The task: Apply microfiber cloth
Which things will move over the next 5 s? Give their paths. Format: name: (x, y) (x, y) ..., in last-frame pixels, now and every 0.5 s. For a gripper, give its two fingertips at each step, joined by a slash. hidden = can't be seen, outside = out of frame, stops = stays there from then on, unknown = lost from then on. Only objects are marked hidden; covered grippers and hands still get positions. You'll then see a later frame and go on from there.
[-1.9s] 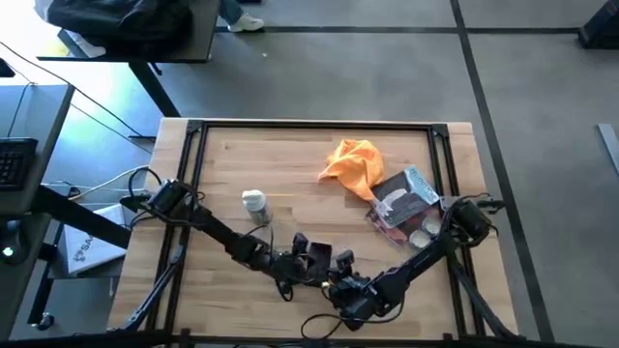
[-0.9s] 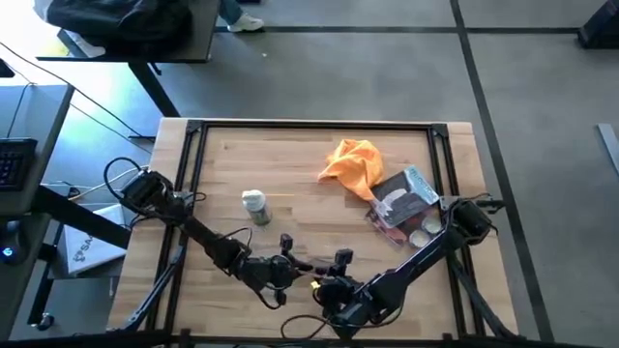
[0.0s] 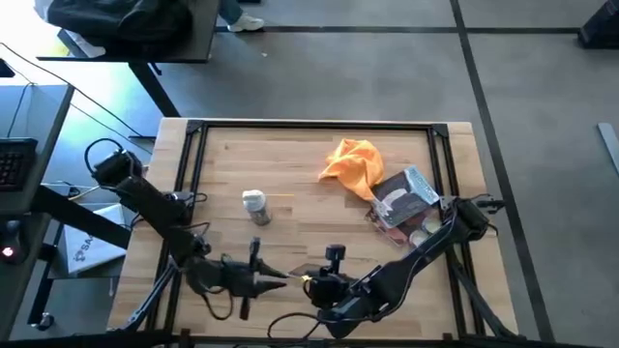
pink smartphone: (309, 272) (301, 270) (293, 268) (284, 264) (279, 262) (252, 255) (241, 237) (236, 217) (230, 196) (237, 209) (246, 229)
spray can with straw: (256, 207) (256, 207) (256, 207) (256, 207) (256, 207) (256, 207) (256, 207) (256, 207) (256, 207) (266, 219) (278, 234)
left gripper: (288, 276)/(287, 284) (286, 269)/(284, 283) (284, 262)/(281, 281) (283, 259)/(280, 280) (282, 259)/(280, 269) (259, 251)/(258, 257) (248, 230)/(248, 236) (241, 208)/(243, 213) (234, 185)/(238, 190) (242, 198)/(246, 203) (255, 218)/(257, 224)
right gripper: (308, 272)/(309, 277) (300, 268)/(301, 274) (292, 265)/(292, 271) (283, 260)/(283, 267) (282, 257)/(282, 267) (280, 239)/(279, 258) (277, 244)/(277, 263) (274, 256)/(275, 271) (270, 267)/(274, 279) (273, 263)/(280, 267) (277, 254)/(289, 250)

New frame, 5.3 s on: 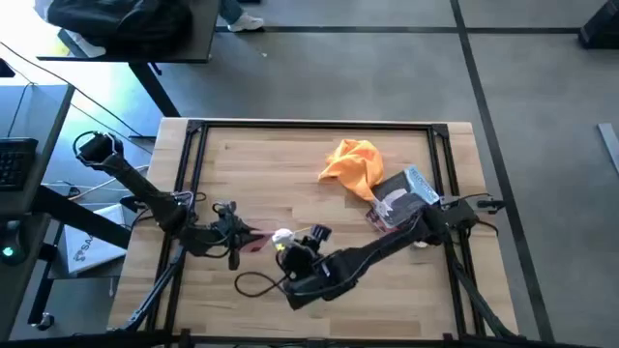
pink smartphone: (251, 242) (253, 249) (252, 247) (256, 225) (265, 194) (266, 179) (265, 169) (274, 166) stops
left gripper: (263, 231)/(264, 237) (264, 240)/(263, 246) (262, 241)/(261, 247) (265, 218)/(264, 224) (272, 187)/(272, 193) (272, 169)/(273, 175) (270, 159)/(271, 165) (277, 155)/(278, 161) stops
right gripper: (280, 248)/(294, 240) (277, 247)/(289, 233) (277, 249)/(286, 231) (278, 252)/(283, 232) (277, 253)/(280, 233) (278, 245)/(279, 222) (284, 225)/(284, 195) (279, 211)/(287, 171) (276, 219)/(289, 175) (275, 224)/(285, 177) (275, 227)/(283, 178)

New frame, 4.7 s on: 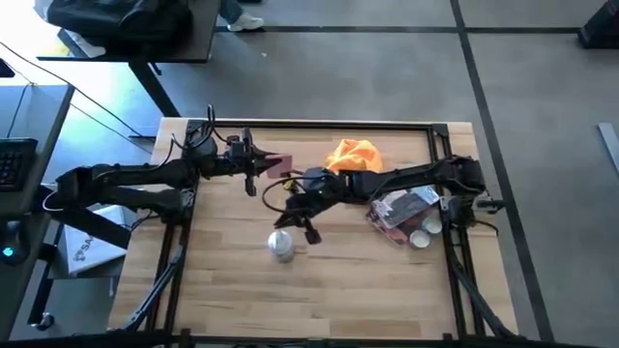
left gripper: (280, 155)/(282, 160) (280, 155)/(282, 160) (283, 156)/(287, 162) (286, 158)/(291, 163) (276, 154)/(279, 158) (266, 149)/(268, 152) (268, 155)/(271, 158) (277, 166)/(279, 169) stops

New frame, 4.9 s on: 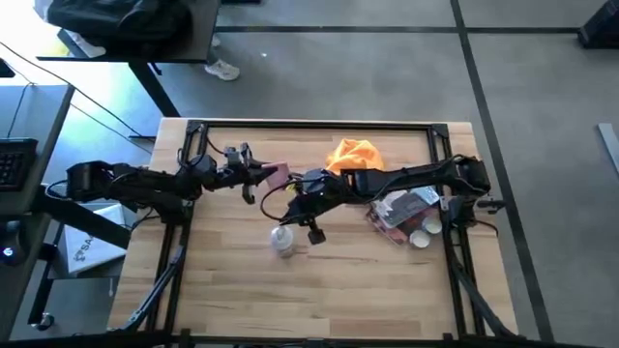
right gripper: (280, 223)/(289, 181) (288, 227)/(296, 181) (293, 226)/(298, 183) (291, 221)/(296, 182) (288, 217)/(293, 181) (291, 216)/(294, 180) (284, 213)/(290, 178) (280, 212)/(287, 177) stops

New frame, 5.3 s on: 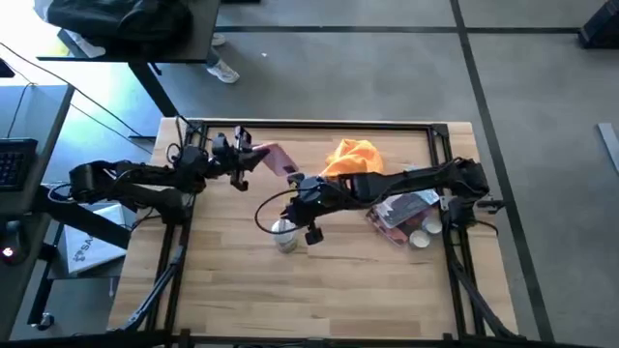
pink smartphone: (277, 159) (274, 152) (278, 139) (284, 154) (287, 162) (286, 160) (285, 160) (281, 163) (276, 170) (275, 176) (275, 181)
left gripper: (267, 147)/(270, 151) (274, 152)/(275, 158) (282, 152)/(285, 157) (287, 168)/(290, 172) (290, 177)/(293, 181) (289, 175)/(292, 180) (288, 175)/(291, 180) (286, 177)/(289, 182) (280, 184)/(283, 189) (278, 190)/(281, 195) (277, 196)/(280, 201)
right gripper: (280, 217)/(288, 179) (290, 216)/(296, 177) (297, 207)/(299, 172) (289, 205)/(295, 169) (285, 208)/(293, 170) (281, 211)/(291, 172) (281, 212)/(291, 173) (285, 207)/(297, 168) (288, 207)/(297, 169) (285, 209)/(295, 170) (282, 211)/(293, 171)

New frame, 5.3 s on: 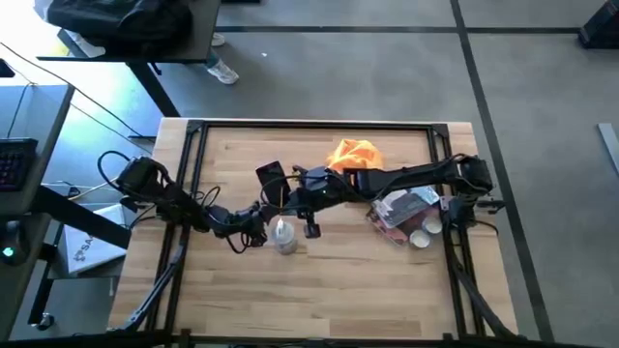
pink smartphone: (275, 185) (277, 183) (278, 183) (277, 183) (275, 184) (273, 183) (273, 183) (271, 179) (263, 164) (262, 171) (264, 184)
left gripper: (277, 199)/(280, 204) (279, 197)/(281, 202) (280, 197)/(282, 202) (279, 197)/(281, 202) (277, 198)/(280, 203) (276, 197)/(279, 202) (276, 197)/(279, 202) (275, 194)/(278, 199) (271, 178)/(274, 183) (269, 182)/(273, 187) (268, 192)/(272, 197)

